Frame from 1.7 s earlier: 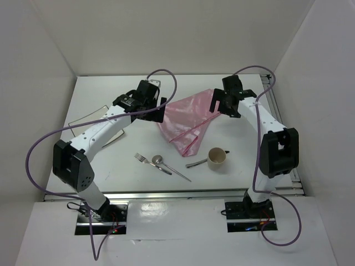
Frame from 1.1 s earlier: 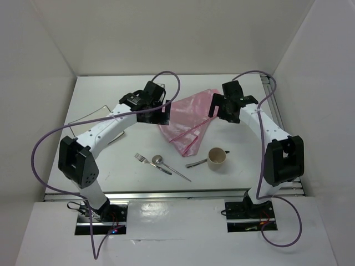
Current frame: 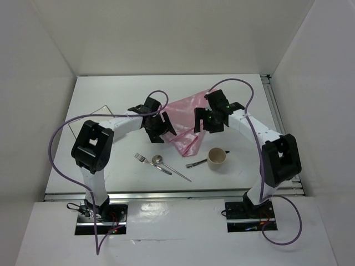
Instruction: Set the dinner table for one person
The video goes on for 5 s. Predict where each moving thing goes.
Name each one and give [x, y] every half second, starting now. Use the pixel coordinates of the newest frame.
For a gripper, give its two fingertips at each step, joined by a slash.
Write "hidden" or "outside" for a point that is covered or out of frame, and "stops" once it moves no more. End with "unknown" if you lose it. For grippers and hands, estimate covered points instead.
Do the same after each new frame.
pink satin placemat: [189, 117] [189, 117] [189, 117] [189, 117] [186, 115] [181, 98] [175, 102] [176, 90] [178, 92] [176, 79] [181, 86]
robot's left gripper: [164, 142]/[176, 135] [166, 143]/[176, 137] [170, 138]/[173, 136] [172, 133]/[172, 133] [160, 93]/[160, 93] [123, 103]/[123, 103] [116, 82]/[116, 82] [98, 66]/[98, 66] [101, 55]/[101, 55] [116, 44]/[116, 44] [108, 104]/[112, 90]
robot's right gripper: [194, 132]/[209, 132] [189, 135]/[202, 135] [186, 136]/[198, 135] [189, 137]/[195, 137] [193, 116]/[193, 116] [217, 98]/[217, 98] [226, 82]/[226, 82] [248, 57]/[248, 57] [239, 54]/[239, 54] [237, 41]/[237, 41] [231, 89]/[249, 94]

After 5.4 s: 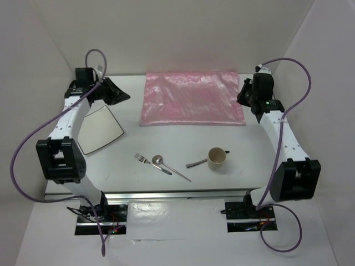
pink satin placemat: [192, 99] [192, 99] [192, 99] [192, 98] [188, 92] [179, 98] [180, 91] [179, 84] [184, 119] stops
robot's left gripper: [129, 98]/[129, 97] [135, 131]/[145, 123] [142, 123]/[145, 121] [143, 119]/[143, 119] [129, 77]/[129, 77] [110, 66]/[110, 66] [116, 57]/[116, 57] [114, 79]/[114, 79] [110, 110]/[112, 107] [142, 128]/[142, 128] [138, 133]/[138, 133]
robot's right gripper: [238, 97]/[241, 97] [233, 122]/[240, 129] [232, 123]/[239, 133] [238, 121]/[238, 121] [248, 86]/[248, 86] [250, 73]/[250, 73] [246, 57]/[246, 57] [239, 80]/[239, 80] [233, 113]/[245, 124] [226, 124]/[226, 124] [222, 137]/[222, 137]

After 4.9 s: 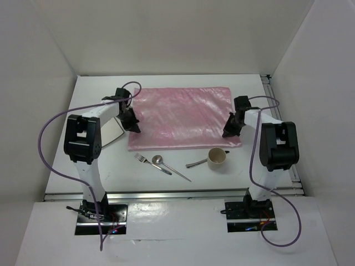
pink satin placemat: [184, 119] [180, 118] [176, 117] stops
square white plate: [97, 130] [97, 130] [97, 130] [97, 130] [97, 130] [97, 130] [97, 130] [98, 127] [100, 122] [103, 118] [103, 118]
robot's left gripper: [139, 132]/[139, 132] [135, 132]/[135, 132] [128, 132]/[128, 132] [127, 120]/[130, 118] [89, 141]/[99, 128] [87, 156]/[94, 140] [86, 161]/[93, 145] [89, 152]/[95, 138] [96, 145]/[100, 133] [99, 141]/[102, 129] [95, 142]/[98, 129]
robot's right gripper: [224, 136]/[224, 136] [217, 137]/[217, 137] [215, 137]/[215, 137] [205, 129]/[219, 134] [204, 122]/[221, 127] [201, 128]/[217, 132] [201, 128]/[217, 132] [200, 127]/[216, 132] [197, 128]/[212, 132] stops

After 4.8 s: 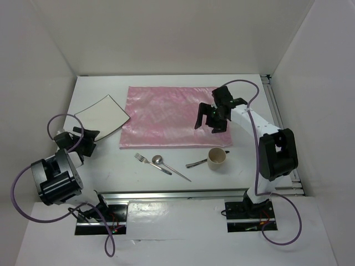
square white plate: [103, 118] [103, 117] [104, 116] [105, 112] [107, 104] [116, 95] [150, 98] [174, 104] [176, 108] [176, 112] [176, 114]
robot's left gripper: [94, 145]/[98, 132] [96, 139]/[98, 128] [98, 137]/[99, 133] [96, 128]/[97, 126] [93, 116]/[94, 114] [96, 107]/[97, 106] [145, 110]/[145, 109] [152, 110]/[152, 109] [160, 120]/[160, 118] [159, 122]/[159, 121] [159, 125]/[161, 120]
robot's right gripper: [195, 128]/[211, 132] [195, 129]/[212, 132] [196, 129]/[212, 132] [196, 129]/[213, 132] [197, 127]/[213, 131] [198, 127]/[214, 130] [204, 124]/[221, 128] [219, 116]/[237, 122] [221, 117]/[239, 123] stops

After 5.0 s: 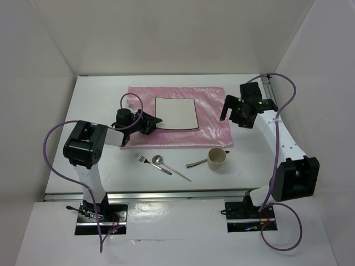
beige cup: [216, 158] [216, 158] [216, 158] [215, 153] [214, 120] [215, 89] [212, 89] [210, 92] stops
robot's left gripper: [159, 125]/[161, 120] [155, 123]/[159, 115] [153, 130]/[160, 120] [152, 126]/[160, 116] [149, 129]/[159, 120] [140, 114]/[151, 107] [135, 123]/[147, 118] [132, 126]/[144, 121] [130, 129]/[143, 124] [129, 156]/[143, 150] [121, 156]/[134, 148]
robot's right gripper: [221, 119]/[239, 125] [217, 143]/[234, 150] [216, 149]/[231, 156] [219, 158]/[223, 160] [224, 121]/[224, 122] [222, 84]/[223, 84] [220, 90]/[220, 90] [216, 95]/[219, 96] [209, 87]/[223, 94] [217, 77]/[234, 83] [176, 161]/[185, 156]

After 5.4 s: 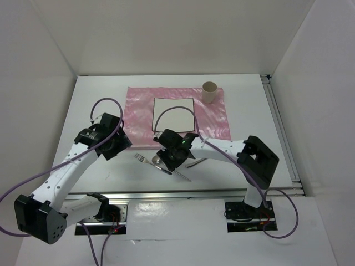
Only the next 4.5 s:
metal spoon: [169, 167] [170, 167] [173, 164] [187, 144] [203, 128] [207, 125] [206, 126] hidden [206, 126] [206, 126]
robot's right gripper: [169, 169]/[175, 164] [170, 169]/[175, 165] [173, 170]/[174, 169] [185, 148]/[186, 147] [203, 125]/[205, 126] [205, 126]/[207, 126] [203, 124]/[211, 125] [197, 135]/[214, 137] [193, 155]/[207, 162] [196, 160]/[205, 166]

